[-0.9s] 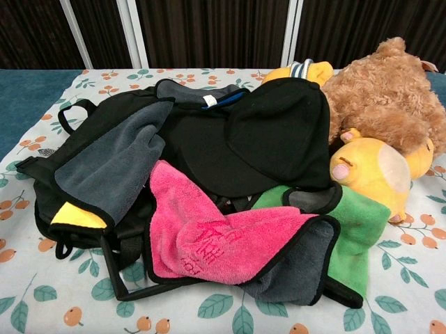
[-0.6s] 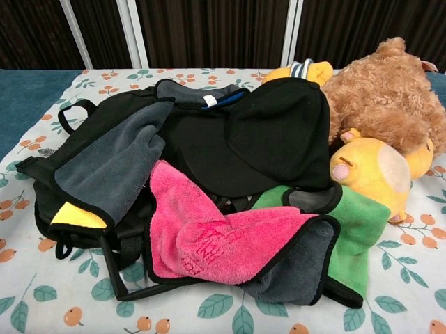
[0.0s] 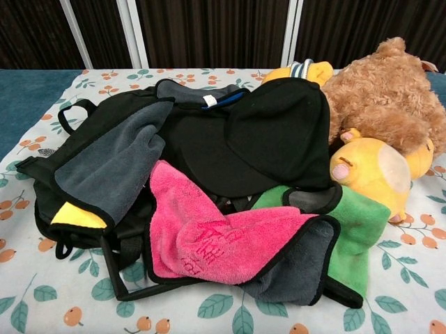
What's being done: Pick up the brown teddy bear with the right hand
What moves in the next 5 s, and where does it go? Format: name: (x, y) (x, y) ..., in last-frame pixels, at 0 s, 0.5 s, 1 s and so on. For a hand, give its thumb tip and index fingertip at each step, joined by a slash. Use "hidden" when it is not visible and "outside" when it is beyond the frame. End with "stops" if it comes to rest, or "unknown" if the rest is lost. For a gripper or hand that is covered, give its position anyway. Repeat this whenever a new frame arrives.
brown teddy bear: (373, 106) (373, 106) (373, 106) (373, 106) (373, 106) (373, 107) (375, 111) (377, 114) (375, 99) (366, 54) (379, 22)
black baseball cap: (263, 138) (263, 138) (263, 138) (263, 138) (263, 138) (264, 138) (265, 139) (265, 140) (264, 136) (258, 124) (264, 131)
right robot hand: outside outside outside outside (369, 95)/(311, 42) (374, 104)/(317, 55) (383, 115)/(327, 78) (385, 119)/(335, 91) (380, 100)/(343, 69) (387, 45)/(358, 14) outside

